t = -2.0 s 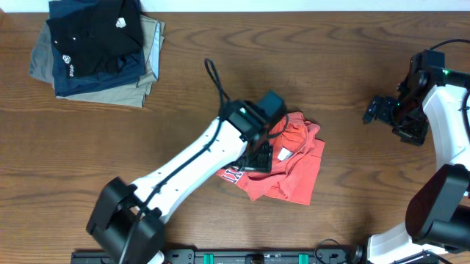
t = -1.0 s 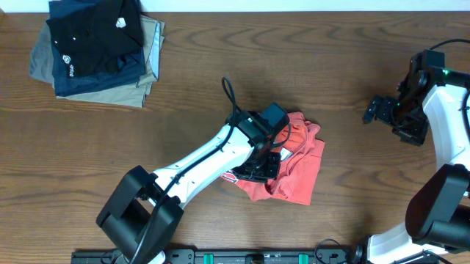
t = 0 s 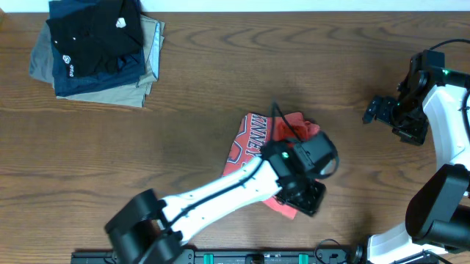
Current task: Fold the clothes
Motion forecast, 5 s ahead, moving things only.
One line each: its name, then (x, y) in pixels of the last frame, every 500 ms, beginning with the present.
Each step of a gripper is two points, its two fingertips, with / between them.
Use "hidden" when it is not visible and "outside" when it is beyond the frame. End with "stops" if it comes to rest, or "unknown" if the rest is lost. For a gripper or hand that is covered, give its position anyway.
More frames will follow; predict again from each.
robot's left gripper: (303, 203)/(318, 212) (293, 187)/(311, 195) (288, 163)/(305, 171) (300, 164)/(309, 169) (306, 161)/(307, 162) (325, 178)/(327, 179) (306, 148)/(326, 159) (294, 143)/(313, 149) (301, 142)/(318, 147) (311, 143)/(312, 143) (324, 135)/(325, 135)

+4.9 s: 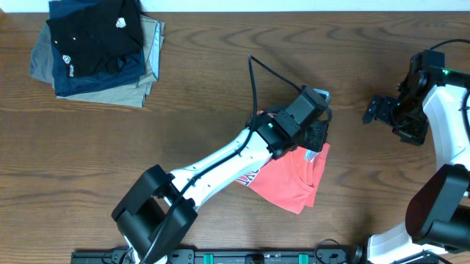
red printed T-shirt: (282, 158) (281, 160) (281, 160) (283, 163) (290, 171) (294, 175) (294, 175) (294, 176) (297, 177) (231, 119) (177, 55)
robot's left gripper: (322, 132)/(323, 132) (327, 160)/(329, 161) (316, 165)/(319, 167) (303, 180)/(306, 181) (312, 204)/(313, 204) (248, 134)/(282, 139) (233, 140)/(258, 142) (255, 157)/(277, 161) (268, 162)/(269, 163) (204, 104)/(205, 104) (156, 39)/(157, 39)

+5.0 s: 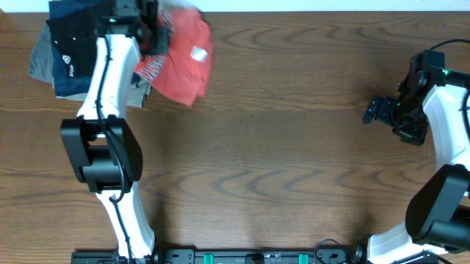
red printed T-shirt: (177, 55) (143, 37) (119, 36) (104, 36) (98, 38) stops
robot's left gripper: (156, 39)/(157, 39) (120, 13)/(121, 13) (72, 14)/(74, 14) (51, 34)/(62, 31) (48, 48)/(65, 38) (63, 50)/(85, 31) (98, 114)/(128, 110) (124, 181)/(168, 187) (132, 195)/(176, 206) (171, 147)/(204, 172) (170, 144)/(202, 161)

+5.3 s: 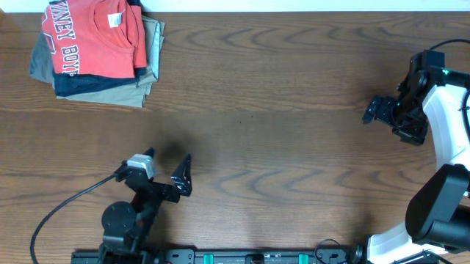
robot's left gripper: (152, 147)/(187, 154) (135, 146)/(171, 147) (135, 147)/(172, 148) (127, 148)/(164, 147) stops
robot's right gripper: (366, 122)/(400, 139) (366, 122)/(400, 139) (366, 122)/(400, 139) (366, 122)/(400, 139) (366, 122)/(400, 139) (366, 121)/(400, 137) (335, 110)/(376, 117) (334, 109)/(376, 108) (336, 143)/(370, 140) (337, 145)/(372, 140) (333, 150)/(369, 145)

